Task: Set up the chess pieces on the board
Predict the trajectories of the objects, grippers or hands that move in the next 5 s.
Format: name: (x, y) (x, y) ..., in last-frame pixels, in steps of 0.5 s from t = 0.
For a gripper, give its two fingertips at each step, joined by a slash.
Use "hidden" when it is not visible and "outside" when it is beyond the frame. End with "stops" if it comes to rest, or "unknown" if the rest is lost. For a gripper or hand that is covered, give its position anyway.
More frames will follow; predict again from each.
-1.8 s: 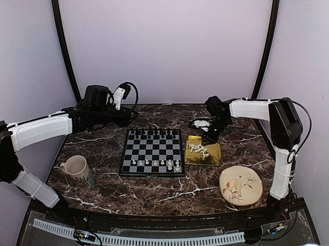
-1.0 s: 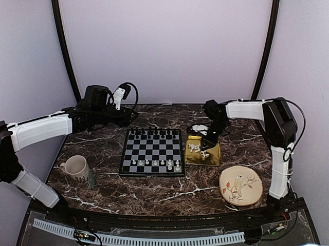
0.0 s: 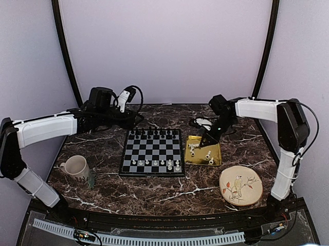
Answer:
white chess queen: (196, 146) (193, 143) (190, 139) (186, 136) (180, 138) (157, 144) (150, 157) (147, 166) stops
white chess bishop: (211, 161) (213, 161) (216, 161) stops
white chess bishop: (208, 155) (205, 152) (202, 150) (199, 148) (200, 150) (202, 152) (201, 150) stops
robot's left gripper: (136, 115)/(144, 119) (164, 127)/(171, 130) (176, 134)/(182, 135) (181, 135)/(184, 135) (180, 137)/(182, 138) (155, 139)/(156, 141) (147, 156)/(149, 157) (147, 164)/(148, 166) (145, 164)/(147, 166) (146, 165)/(148, 167) (144, 165)/(148, 169)
robot's right gripper: (201, 146)/(202, 144) (189, 134)/(190, 133) (189, 137)/(189, 136) (188, 137)/(188, 136) (188, 139)/(190, 137) (191, 139)/(192, 136) (192, 139)/(193, 136) (192, 140)/(194, 136) (192, 141)/(194, 138) stops

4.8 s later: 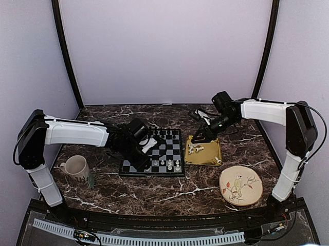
white chess bishop: (218, 160) (218, 160) (218, 160) (218, 161) (218, 161) (218, 162) (212, 159) (210, 158) (211, 158) (210, 152) (204, 141)
robot's left gripper: (145, 165)/(148, 168) (142, 162)/(148, 167) (157, 141)/(163, 146) (161, 143)/(168, 147) (162, 144)/(168, 147) (163, 144)/(169, 147) (163, 144)/(169, 148) (163, 144)/(169, 148) (163, 145)/(169, 149) (163, 146)/(169, 149) (175, 135)/(181, 138)
robot's right gripper: (192, 142)/(194, 139) (195, 142)/(197, 139) (208, 148)/(211, 144) (216, 158)/(219, 153) (216, 164)/(219, 159) (215, 163)/(217, 160) (207, 158)/(209, 154) (209, 159)/(211, 154) (211, 160)/(213, 155) (213, 158)/(214, 156) (199, 140)/(200, 138)

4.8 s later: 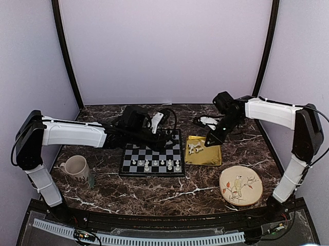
white chess bishop: (208, 143) (198, 138) (191, 136) (188, 138) (188, 138) (188, 138) (176, 136) (166, 148) (160, 164) (161, 168) (162, 168)
robot's left gripper: (169, 140)/(175, 144) (182, 136)/(187, 136) (187, 134)/(190, 133) (188, 136)/(190, 135) (188, 136)/(190, 135) (189, 136)/(189, 136) (178, 134)/(179, 134) (162, 150)/(163, 152) (162, 161)/(163, 163) (163, 166)/(164, 167) (164, 164)/(165, 166)
robot's right gripper: (206, 145)/(207, 143) (194, 137)/(194, 135) (190, 142)/(191, 140) (190, 142)/(191, 139) (190, 141)/(191, 139) (190, 141)/(191, 139) (199, 140)/(200, 135) (204, 141)/(205, 137) stops

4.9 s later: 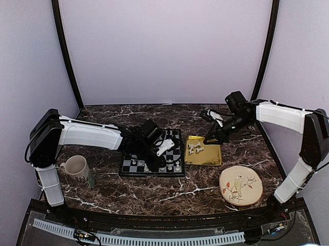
white chess bishop: (199, 150) (199, 150) (199, 150) (199, 150) (200, 150) (200, 149) (202, 144) (203, 140) (199, 135) (192, 129) (188, 128)
robot's left gripper: (164, 164)/(165, 166) (163, 165)/(165, 167) (163, 160)/(166, 165) (169, 139)/(174, 145) (169, 145)/(175, 149) (169, 145)/(174, 149) (169, 146)/(174, 151) (169, 146)/(175, 150) (169, 129)/(175, 130) (181, 128)/(186, 127) (187, 128)/(189, 127)
robot's right gripper: (205, 143)/(206, 138) (205, 143)/(206, 138) (205, 143)/(206, 139) (205, 141)/(208, 137) (202, 140)/(204, 136) (200, 143)/(200, 138) (199, 149)/(199, 144) (201, 148)/(201, 146) (198, 128)/(199, 126) (193, 129)/(193, 128) (191, 130)/(192, 129)

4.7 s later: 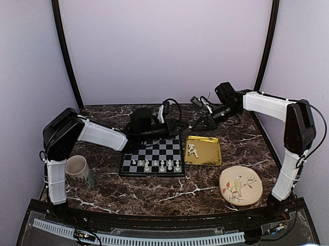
white chess bishop: (190, 127) (186, 128) (182, 129) (154, 149) (142, 162) (140, 166) stops
robot's left gripper: (185, 127)/(188, 125) (188, 128)/(189, 127) (184, 131)/(185, 131) (154, 145)/(155, 146) (139, 161)/(140, 162) (139, 163)/(140, 164) (139, 165)/(141, 166) (136, 164)/(141, 167) (149, 129)/(155, 133) (156, 129)/(162, 132) (155, 130)/(161, 133)
robot's right gripper: (192, 130)/(193, 129) (191, 131)/(192, 130) (198, 138)/(199, 134) (201, 139)/(203, 135) (201, 140)/(203, 136) (201, 140)/(203, 136) (201, 141)/(203, 137) (201, 142)/(203, 137) (201, 142)/(204, 138) (200, 149)/(202, 145) (195, 146)/(198, 143)

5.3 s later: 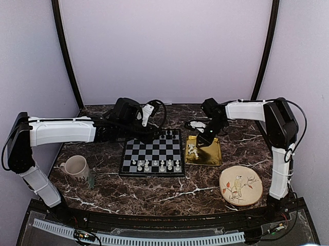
white chess piece: (193, 152) (193, 152) (189, 154) (189, 154) (188, 154) (189, 156) (190, 158) (191, 160) (192, 159) (192, 151) (193, 144)
robot's left gripper: (155, 130)/(161, 133) (155, 130)/(161, 134) (156, 130)/(162, 134) (156, 131)/(162, 134) (156, 131)/(162, 134) (157, 130)/(163, 134) (158, 130)/(164, 134) (158, 131)/(164, 134) (158, 131)/(164, 134) (158, 131)/(164, 134) (167, 132)/(172, 136)
robot's right gripper: (197, 147)/(199, 143) (198, 155)/(200, 149) (192, 156)/(192, 150) (191, 157)/(191, 150) (191, 157)/(190, 150) (193, 159)/(193, 155) (196, 160)/(195, 155) (195, 162)/(194, 155) (196, 162)/(194, 157) (198, 162)/(197, 159) (197, 145)/(197, 144)

